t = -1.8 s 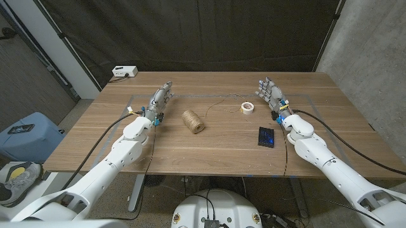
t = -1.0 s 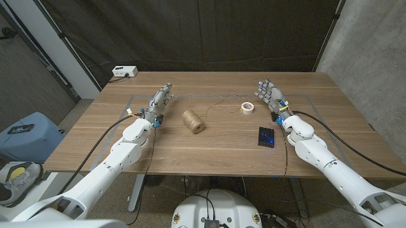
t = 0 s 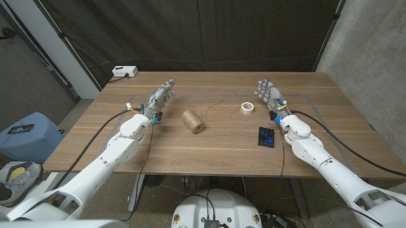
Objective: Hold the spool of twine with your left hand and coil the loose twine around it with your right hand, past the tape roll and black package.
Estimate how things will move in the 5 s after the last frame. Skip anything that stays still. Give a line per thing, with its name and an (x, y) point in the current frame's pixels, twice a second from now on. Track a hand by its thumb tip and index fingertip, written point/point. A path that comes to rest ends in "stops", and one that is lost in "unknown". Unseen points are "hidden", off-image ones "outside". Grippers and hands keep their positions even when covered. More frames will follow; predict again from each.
left robot hand: (174, 92)/(173, 80) (174, 90)/(173, 78) (174, 89)/(173, 76) (175, 88)/(176, 75) (177, 87)/(180, 75) (179, 89)/(183, 75) (180, 89)/(185, 76) (181, 90)/(188, 77) (181, 91)/(190, 79) (181, 94)/(193, 82) (180, 97)/(195, 84)

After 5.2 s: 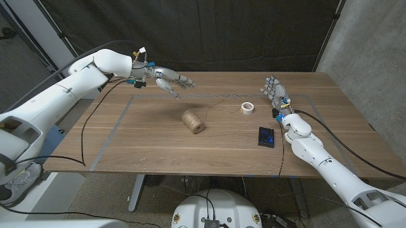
left robot hand: (180, 99)/(195, 85) (177, 102)/(195, 89) (177, 104)/(196, 91) (178, 107)/(198, 94) (179, 108)/(200, 96) (180, 110)/(201, 98) (181, 113)/(202, 102) (180, 117)/(202, 107) (177, 120)/(200, 110) (176, 122)/(199, 113) (178, 122)/(202, 116)
right robot hand: (261, 89)/(267, 79) (262, 90)/(268, 79) (263, 89)/(270, 79) (264, 89)/(272, 79) (265, 89)/(274, 79) (266, 90)/(276, 80) (268, 91)/(278, 82) (270, 92)/(280, 83) (270, 94)/(281, 84) (270, 96)/(281, 86) (271, 96)/(283, 87)

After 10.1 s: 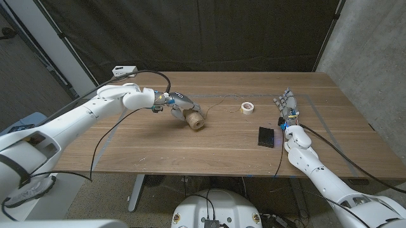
spool of brown twine: (193, 118) (195, 115) (196, 113) (198, 111) (199, 108) (200, 104) (201, 100) (203, 97) (204, 94) (205, 91) (206, 89)
left robot hand: (185, 120)/(202, 114) (185, 116)/(203, 110) (187, 114)/(205, 108) (188, 112)/(207, 107) (190, 110)/(208, 104) (191, 107)/(208, 100) (192, 103)/(210, 96) (193, 99)/(212, 93) (195, 97)/(213, 90) (196, 95)/(214, 87) (197, 94)/(215, 85)
right robot hand: (274, 99)/(285, 91) (273, 99)/(284, 91) (273, 96)/(283, 87) (273, 94)/(282, 83) (271, 92)/(278, 81) (269, 92)/(274, 79) (267, 92)/(271, 80) (264, 94)/(267, 82) (262, 95)/(264, 83) (260, 96)/(261, 84) (258, 97)/(258, 85)

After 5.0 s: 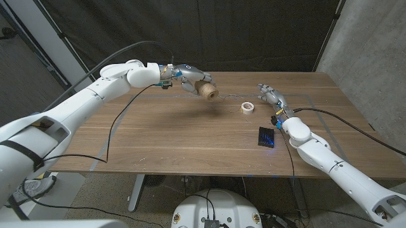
spool of brown twine: (206, 89) (207, 86) (209, 82) (210, 80) (211, 78) (211, 76) (212, 73) (213, 71) (214, 69) (214, 66) (215, 64)
left robot hand: (197, 94)/(215, 85) (198, 91)/(216, 81) (201, 87)/(217, 77) (202, 85)/(219, 75) (202, 83)/(219, 73) (204, 82)/(220, 71) (205, 80)/(221, 68) (207, 78)/(221, 66) (207, 76)/(221, 63) (208, 74)/(221, 61) (209, 72)/(221, 57)
right robot hand: (258, 97)/(258, 85) (254, 97)/(253, 86) (251, 96)/(248, 86) (249, 96)/(245, 86) (248, 96)/(243, 87) (246, 96)/(241, 88) (244, 97)/(239, 89) (242, 96)/(237, 88) (240, 94)/(235, 86) (238, 92)/(233, 85) (234, 92)/(229, 85)

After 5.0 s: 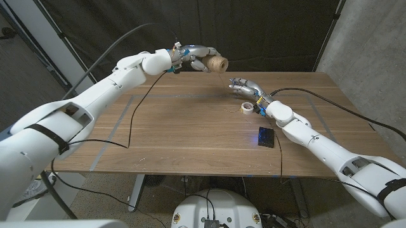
right robot hand: (233, 92)/(229, 85) (230, 92)/(226, 88) (229, 91)/(224, 88) (229, 89)/(223, 86) (228, 86)/(223, 84) (226, 84)/(221, 83) (223, 84)/(218, 83) stops

